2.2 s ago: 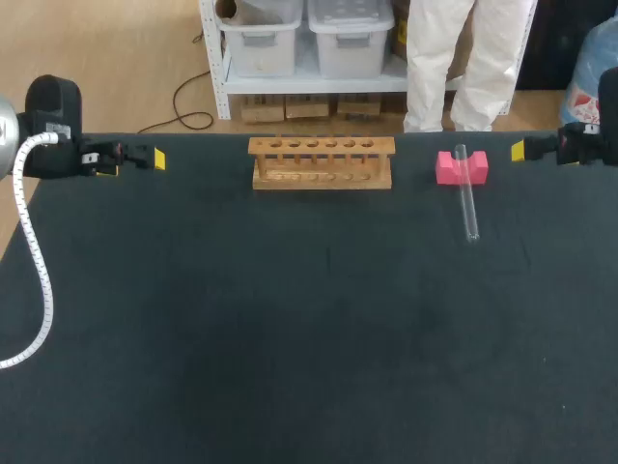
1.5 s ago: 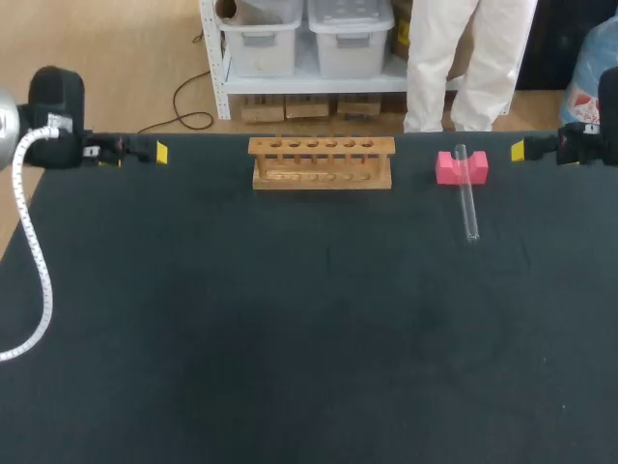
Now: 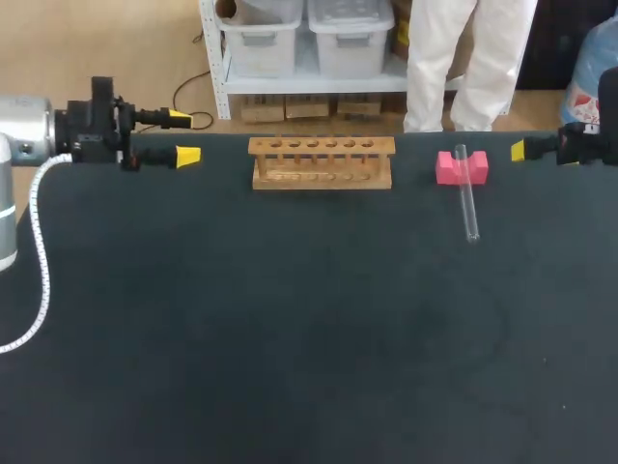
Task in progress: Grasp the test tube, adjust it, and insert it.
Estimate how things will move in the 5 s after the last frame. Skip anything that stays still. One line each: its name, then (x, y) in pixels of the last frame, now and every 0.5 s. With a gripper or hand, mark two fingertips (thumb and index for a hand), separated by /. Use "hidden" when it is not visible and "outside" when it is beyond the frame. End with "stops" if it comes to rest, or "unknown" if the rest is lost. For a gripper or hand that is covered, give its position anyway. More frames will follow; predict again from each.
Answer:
robot's right gripper: (516, 155)/(559, 159) (516, 155)/(559, 159) (516, 155)/(559, 159) (518, 155)/(561, 156) (498, 164)/(545, 159) (475, 167)/(524, 160) (459, 181)/(511, 174) (452, 188)/(505, 180) (445, 190)/(498, 182) stops

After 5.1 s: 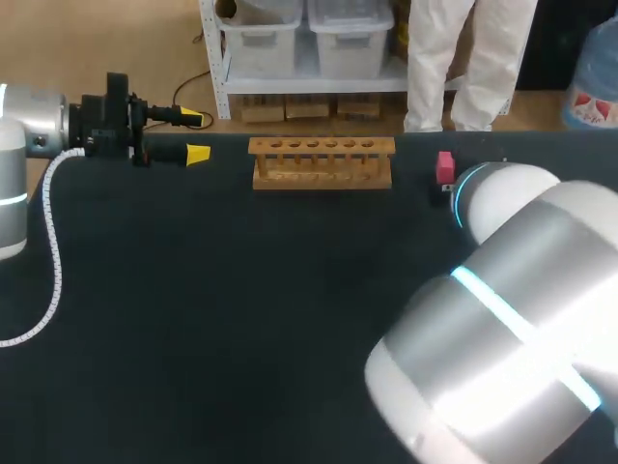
clear glass test tube: hidden (466, 193) (466, 193) (467, 192) (468, 189) (469, 186) (464, 175) (441, 152) hidden hidden hidden
robot's right gripper: (443, 191)/(496, 189) (445, 194)/(497, 192) (452, 197)/(485, 195) (461, 198)/(475, 197) (462, 198)/(474, 197) (465, 195)/(477, 195) (464, 181)/(476, 181) (447, 160)/(460, 160) (398, 141)/(411, 141) (372, 145)/(384, 145) (355, 153)/(367, 154)

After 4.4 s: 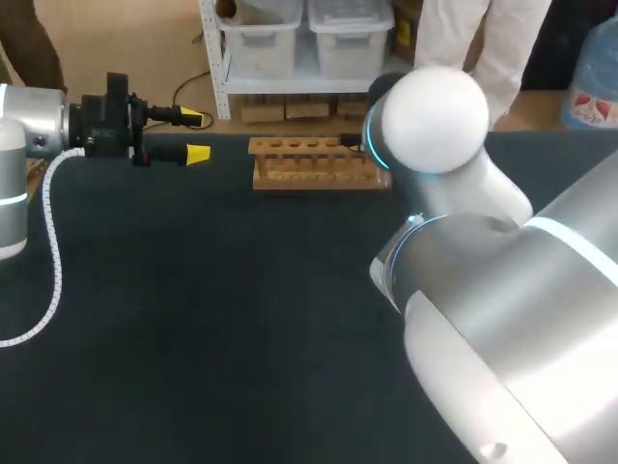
clear glass test tube: hidden hidden (353, 150) (352, 155) (352, 158) (353, 158) (356, 147) (359, 140) stops
hand of person in white trousers on the left: outside outside outside outside outside (368, 23)/(352, 34) (361, 43)/(351, 56) (352, 44)/(343, 58) (357, 58)/(348, 73) (360, 93)/(351, 111) (368, 145)/(360, 168)
robot's right gripper: (376, 144)/(388, 144) (358, 152)/(370, 153) (348, 160)/(360, 161) (346, 164)/(358, 165) (346, 168)/(358, 169) (347, 168)/(359, 169) (348, 159)/(360, 160) (354, 151)/(366, 152) stops

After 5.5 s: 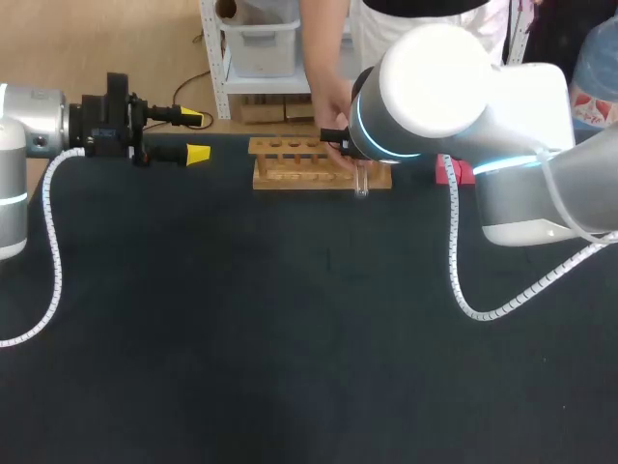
clear glass test tube: (365, 133) (365, 133) (363, 136) (353, 144) (348, 146) (347, 151) (347, 156) (347, 160) (347, 160) (347, 149) (346, 140)
hand of person in white trousers on the left: (370, 155)/(359, 172) (354, 45)/(335, 91) (394, 23)/(388, 35) outside (337, 10)/(329, 14) outside outside outside outside outside outside
hand of person in white trousers on the right: outside outside (535, 23)/(541, 32) (524, 23)/(528, 34) outside outside outside (316, 14)/(325, 25) (235, 15)/(253, 40) (232, 22)/(257, 40) (236, 12)/(253, 30)
hand of person in brown trousers on the right: outside outside outside outside outside outside outside outside outside (16, 73)/(29, 86) (70, 35)/(79, 47)
robot's right gripper: (354, 151)/(367, 152) (354, 151)/(367, 152) (356, 152)/(369, 153) (346, 158)/(359, 159) (340, 160)/(352, 160) (340, 161)/(352, 162) (341, 165)/(353, 165) (341, 170)/(353, 170) (340, 173)/(352, 173) (340, 161)/(352, 162) (340, 152)/(353, 153)

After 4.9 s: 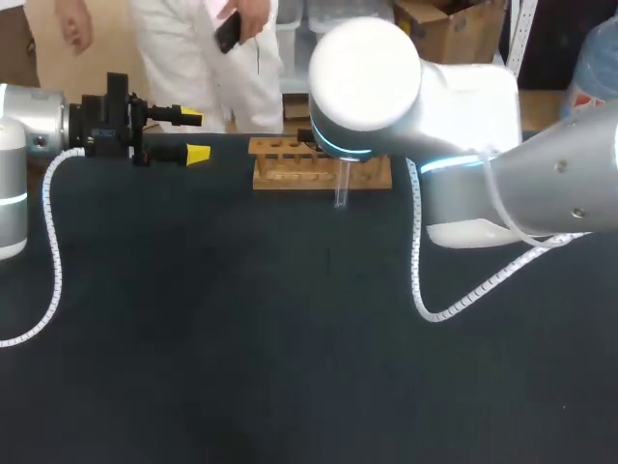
hand of person in white trousers on the left: outside outside (270, 38)/(262, 59) (319, 103)/(319, 142) (336, 143)/(329, 174) (336, 89)/(322, 114) (359, 11)/(353, 26) (384, 10)/(379, 16) outside outside (370, 10)/(374, 19)
hand of person in white trousers on the right: (219, 16)/(241, 43) (268, 2)/(277, 5) outside outside outside outside (468, 45)/(481, 49) (432, 34)/(443, 39) outside outside outside
hand of person in brown trousers on the left: outside outside outside outside outside (86, 85)/(77, 99) (146, 88)/(138, 107) (94, 61)/(83, 84) (72, 9)/(62, 28) (67, 2)/(54, 4) outside
hand of person in brown trousers on the right: (69, 41)/(78, 53) (59, 18)/(71, 28) (37, 8)/(49, 18) (69, 8)/(80, 15) (143, 10)/(152, 19) (162, 13)/(172, 23) outside (235, 16)/(242, 24) (241, 17)/(246, 25) stops
robot's right gripper: (341, 153)/(353, 155) (337, 150)/(350, 151) (336, 150)/(349, 151) (337, 150)/(350, 151) (337, 150)/(350, 151) (337, 150)/(350, 151) (337, 150)/(350, 151) (337, 163)/(350, 163) stops

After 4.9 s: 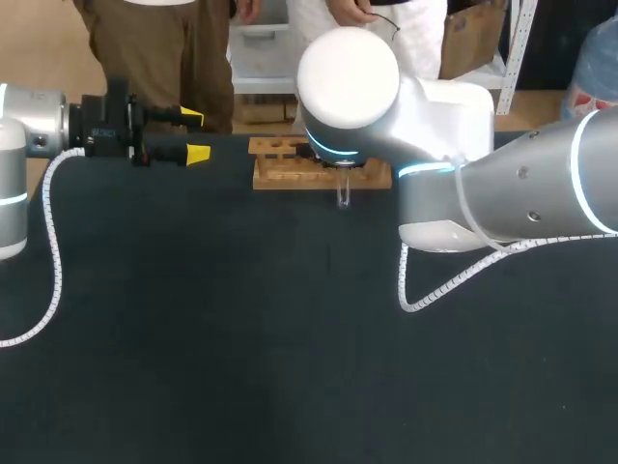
clear glass test tube: (343, 147) (344, 160) (346, 164) (348, 144) (351, 123) (353, 102) (353, 78) (353, 69) (353, 63) (352, 65) (354, 70)
hand of person in white trousers on the left: (370, 10)/(374, 19) outside outside outside outside (382, 10)/(370, 17) (368, 2)/(359, 6) (356, 13)/(348, 22) (349, 19)/(341, 31) outside (397, 5)/(382, 12)
hand of person in brown trousers on the left: outside (87, 10)/(84, 23) (73, 7)/(72, 19) outside outside outside outside outside outside outside outside
hand of person in brown trousers on the right: (241, 14)/(247, 23) (248, 14)/(253, 22) (248, 16)/(254, 24) (245, 18)/(252, 26) (242, 20)/(249, 28) (238, 21)/(247, 30) (239, 21)/(247, 31) (239, 22)/(246, 33) (238, 23)/(245, 34) (238, 23)/(244, 33) (231, 31)/(239, 41)
robot's right gripper: (339, 164)/(351, 164) (340, 171)/(352, 171) (341, 173)/(353, 173) (339, 158)/(352, 158) (342, 130)/(355, 132) (344, 117)/(358, 118) (347, 96)/(360, 97) (352, 87)/(365, 89) (348, 81)/(361, 82) (347, 84)/(359, 85) (348, 89)/(361, 90)

